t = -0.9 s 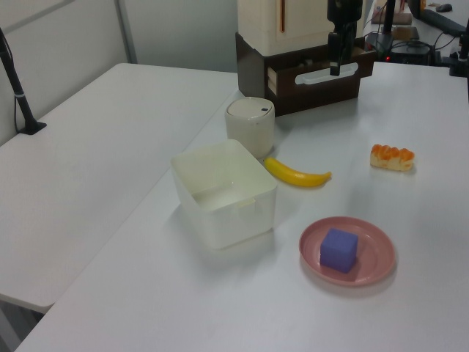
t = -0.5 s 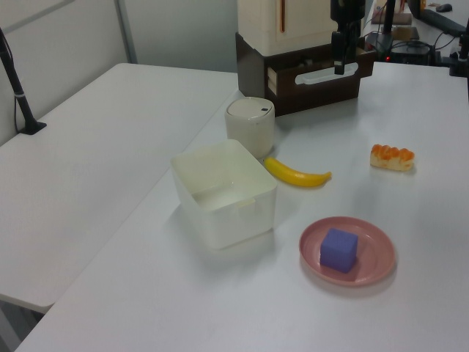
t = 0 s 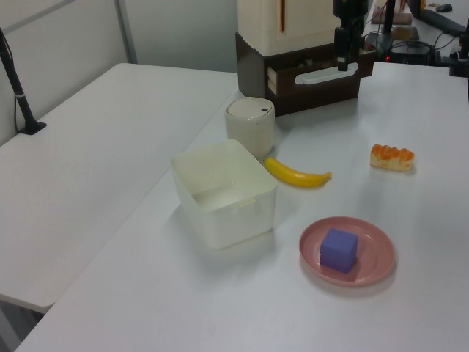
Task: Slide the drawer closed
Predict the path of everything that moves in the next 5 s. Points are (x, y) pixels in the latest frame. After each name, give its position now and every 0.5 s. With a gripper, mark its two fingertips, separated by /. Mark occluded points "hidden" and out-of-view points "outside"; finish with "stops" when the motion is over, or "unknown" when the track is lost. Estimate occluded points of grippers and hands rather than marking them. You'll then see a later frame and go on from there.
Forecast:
gripper: (354, 56)/(343, 70) (355, 50)/(343, 64) (356, 48)/(344, 62) (356, 48)/(345, 62) (349, 56)/(343, 70) (344, 67)/(343, 69) (342, 73)/(342, 73) (328, 87)/(328, 87) (321, 101)/(321, 101) (324, 85)/(324, 85) (318, 79)/(318, 79)

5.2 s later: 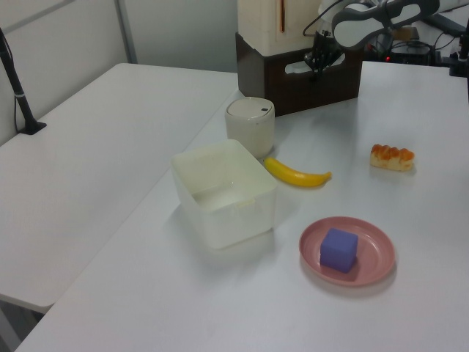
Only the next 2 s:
gripper: (317, 76)/(317, 76) (317, 76)/(317, 76) (300, 82)/(300, 82) (309, 81)/(309, 81) (329, 74)/(325, 78)

